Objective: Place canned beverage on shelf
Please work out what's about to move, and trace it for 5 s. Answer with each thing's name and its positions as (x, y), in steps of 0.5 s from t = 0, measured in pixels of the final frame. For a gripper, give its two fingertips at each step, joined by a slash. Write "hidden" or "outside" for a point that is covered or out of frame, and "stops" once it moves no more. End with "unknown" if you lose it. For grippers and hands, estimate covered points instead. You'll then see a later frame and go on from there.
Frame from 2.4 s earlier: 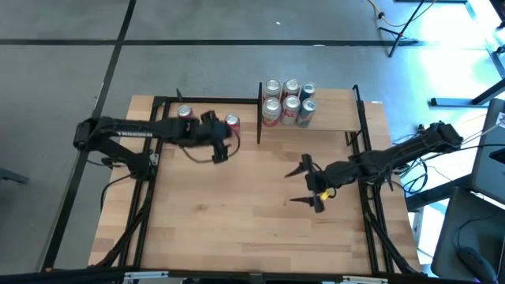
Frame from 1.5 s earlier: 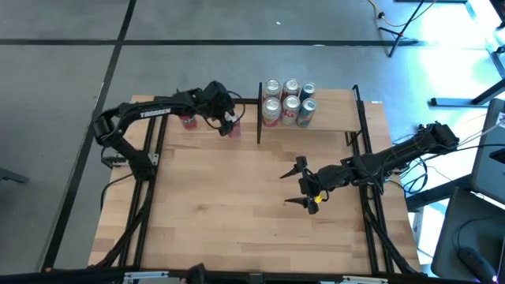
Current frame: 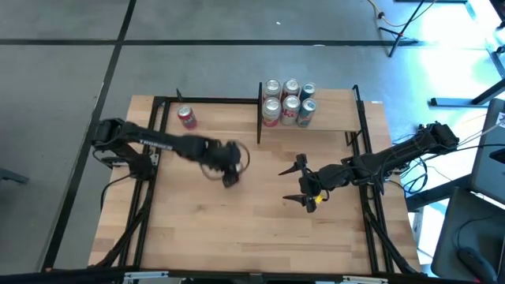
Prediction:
red soda can: (235, 170) (239, 191) (241, 199) (242, 203) (242, 203) (242, 202) (243, 203) (235, 200) (227, 209) (223, 209) (224, 204)
robot's left gripper: (231, 160)/(236, 170) (231, 184)/(237, 196) (236, 193)/(243, 205) (236, 191)/(243, 207) (224, 176)/(233, 192) (220, 171)/(230, 184) (228, 183)/(235, 198) (228, 189)/(234, 205) (228, 196)/(232, 213) (220, 199)/(221, 217) (219, 197)/(222, 211)
robot's right gripper: (283, 197)/(279, 175) (285, 208)/(278, 187) (284, 213)/(277, 193) (285, 216)/(277, 196) (268, 228)/(260, 209) (252, 239)/(243, 220) (250, 228)/(244, 209) (251, 215)/(248, 197) stops

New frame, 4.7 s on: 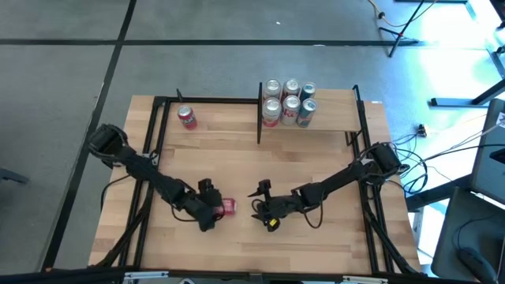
red soda can: (222, 207) (226, 202) (238, 215) (237, 220) (242, 222) (243, 221) (243, 221) (246, 221) (265, 205) (299, 163) (327, 124)
robot's left gripper: (221, 198)/(222, 215) (221, 198)/(224, 211) (240, 208)/(239, 223) (244, 221)/(236, 236) (251, 220)/(242, 234) (250, 222)/(241, 236) (251, 220)/(242, 235) (252, 216)/(244, 234) (251, 216)/(243, 234) (251, 214)/(245, 232) (251, 212)/(246, 230)
robot's right gripper: (251, 215)/(248, 197) (252, 215)/(249, 196) (269, 218)/(262, 198) (272, 211)/(267, 190) (263, 234)/(253, 212) (247, 239)/(237, 218) (244, 237)/(236, 220) (246, 231)/(239, 214) (260, 229)/(252, 211) (293, 175)/(294, 155) (321, 127)/(329, 111)

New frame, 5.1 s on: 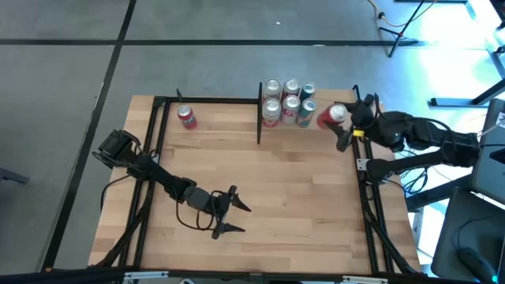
red soda can: (332, 116) (339, 105) (333, 102) (327, 99) (321, 95) stops
robot's left gripper: (251, 212)/(246, 230) (251, 212)/(245, 230) (251, 212)/(245, 230) (251, 211)/(246, 229) (251, 211)/(246, 229) (251, 211)/(246, 229) (251, 211)/(246, 229) (252, 202)/(250, 220) (246, 187)/(247, 204) (220, 139)/(229, 152) (184, 107)/(199, 112)
robot's right gripper: (324, 120)/(333, 106) (330, 105)/(341, 93) (326, 95)/(336, 86) (320, 93)/(329, 85) (313, 94)/(322, 85) (315, 95)/(326, 84) (325, 90)/(335, 77) (306, 135)/(307, 114) (302, 188)/(299, 165) (294, 198)/(292, 175) (293, 198)/(291, 175)

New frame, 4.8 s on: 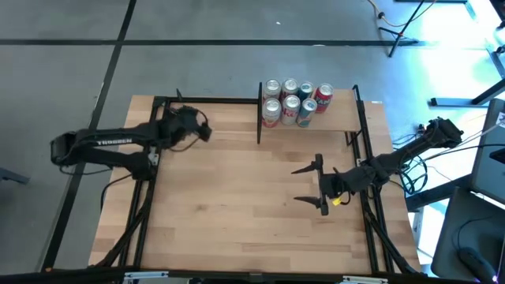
red soda can: hidden (187, 118) (188, 118) (204, 128) (228, 160) (248, 184) (266, 206) stops
robot's left gripper: (196, 114)/(210, 122) (180, 106)/(195, 111) (179, 111)/(194, 116) (196, 120)/(205, 127) (224, 149)/(231, 159) (256, 179)/(261, 190) (267, 194)/(273, 209) (267, 198)/(273, 216) (260, 197)/(265, 216) (246, 182)/(254, 198) (252, 192)/(259, 209)
robot's right gripper: (294, 197)/(292, 174) (293, 198)/(291, 175) (293, 198)/(291, 175) (293, 198)/(290, 175) (292, 199)/(290, 177) (294, 207)/(289, 185) (301, 223)/(294, 201) (305, 228)/(298, 206) (300, 231)/(294, 210) (283, 242)/(275, 223) (282, 234)/(276, 214)

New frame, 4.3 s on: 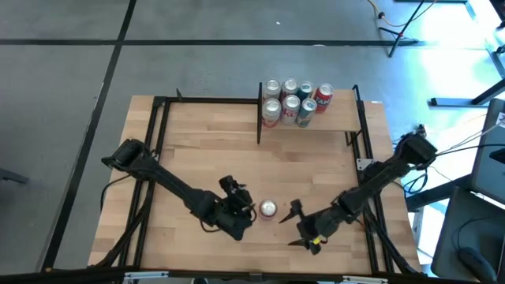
red soda can: (268, 210) (268, 209) (268, 209) (267, 208) (267, 208) (267, 209) (296, 194) (327, 149) (331, 131) (328, 120) (326, 111)
robot's left gripper: (248, 187)/(256, 204) (252, 188)/(259, 204) (255, 198)/(260, 215) (252, 201)/(256, 219) (252, 201)/(256, 219) (252, 201)/(256, 218) (251, 204)/(255, 221) (251, 203)/(256, 220) (252, 200)/(256, 218) (251, 202)/(256, 219) (250, 205)/(255, 222)
robot's right gripper: (289, 244)/(281, 223) (280, 237)/(273, 218) (281, 222)/(279, 202) (273, 220)/(273, 198) (266, 218)/(265, 198) (266, 216)/(264, 202) (290, 204)/(290, 188) (326, 158)/(330, 143) (329, 139)/(335, 125) (323, 120)/(330, 107) (322, 112)/(329, 101)

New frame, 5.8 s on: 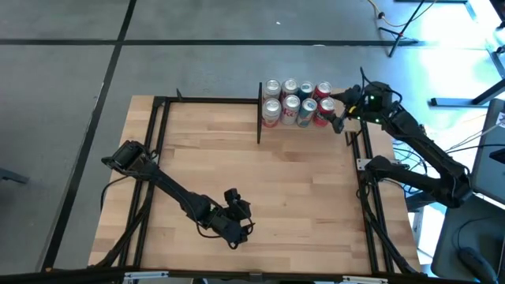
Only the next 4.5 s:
robot's left gripper: (250, 205)/(255, 222) (256, 201)/(262, 219) (265, 208)/(265, 216) (246, 193)/(245, 196) (223, 171)/(223, 174) (211, 164)/(211, 166) (211, 164)/(211, 166) (206, 162)/(206, 164) (200, 160)/(200, 162) (200, 160)/(199, 162)
robot's right gripper: (319, 112)/(329, 97) (323, 113)/(328, 97) (308, 145)/(308, 144) (301, 160)/(301, 160) (302, 160)/(302, 160) (308, 160)/(308, 160) (311, 166)/(311, 166) (311, 164)/(311, 164) stops

